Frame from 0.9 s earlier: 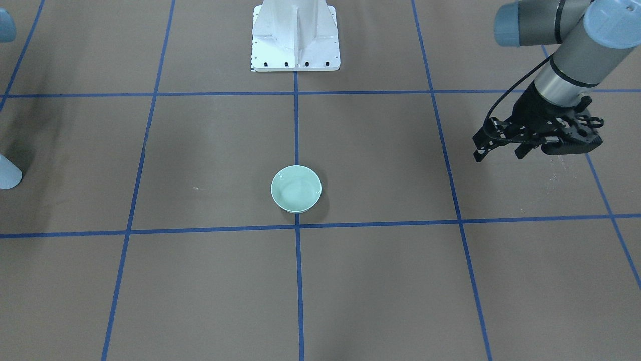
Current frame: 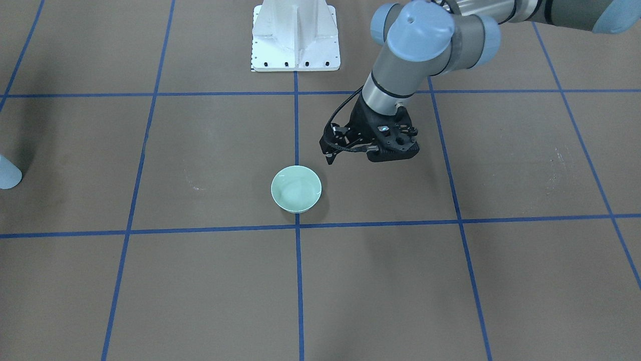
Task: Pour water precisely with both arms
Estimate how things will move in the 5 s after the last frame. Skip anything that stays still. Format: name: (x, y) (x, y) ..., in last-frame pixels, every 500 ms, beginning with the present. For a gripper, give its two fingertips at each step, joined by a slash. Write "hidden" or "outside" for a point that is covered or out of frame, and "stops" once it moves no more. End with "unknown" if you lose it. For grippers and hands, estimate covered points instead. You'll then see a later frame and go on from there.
pale green bowl: (296, 189) (296, 189) (294, 189) (292, 189) (290, 190) (372, 176) (451, 165) (512, 158) (533, 158) (535, 160) (537, 162)
robot's left gripper: (365, 158)/(328, 162) (336, 180)/(302, 184) (333, 182)/(301, 186) (324, 187)/(311, 188) (312, 187)/(311, 187) (360, 178)/(359, 178) (480, 164)/(479, 164) (539, 159)/(538, 159) (550, 163)/(549, 163) stops

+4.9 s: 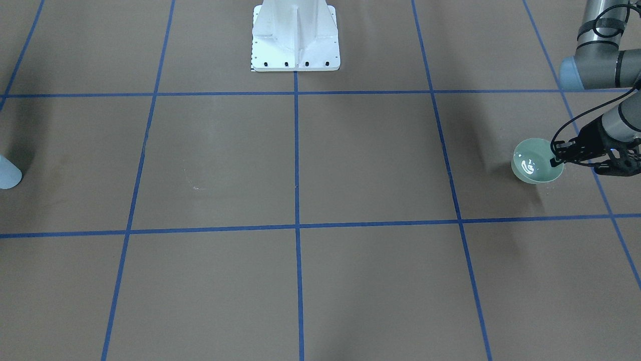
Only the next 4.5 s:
robot's left gripper: (552, 164)/(551, 164) (556, 165)/(551, 165) (569, 164)/(541, 161) (609, 161)/(573, 156) outside outside outside outside outside outside

